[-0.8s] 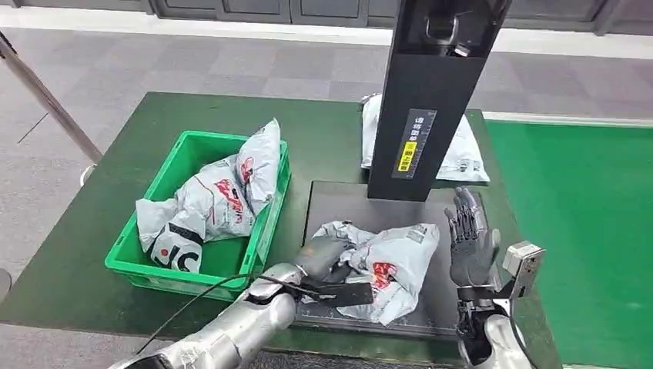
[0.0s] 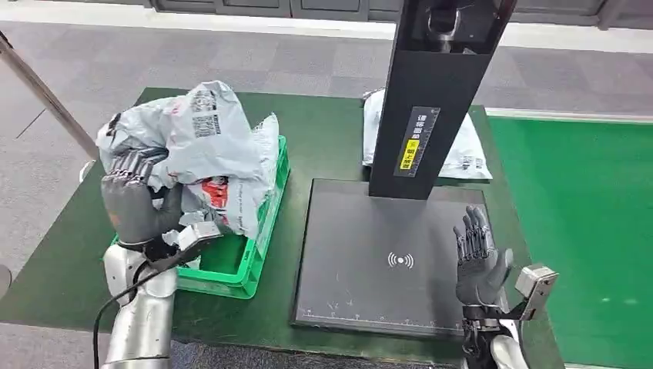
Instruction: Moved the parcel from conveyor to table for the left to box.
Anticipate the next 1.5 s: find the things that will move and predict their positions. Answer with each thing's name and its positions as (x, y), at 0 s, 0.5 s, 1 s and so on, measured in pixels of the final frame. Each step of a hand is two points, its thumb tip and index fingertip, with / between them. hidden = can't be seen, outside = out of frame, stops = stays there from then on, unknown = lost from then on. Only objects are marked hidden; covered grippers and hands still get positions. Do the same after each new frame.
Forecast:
white plastic parcel with red print: (191, 151) (180, 179) (188, 176) (196, 173)
left robot hand: (179, 187)/(165, 154) (170, 200)/(157, 180) (170, 186)/(142, 159) (169, 173)/(127, 138)

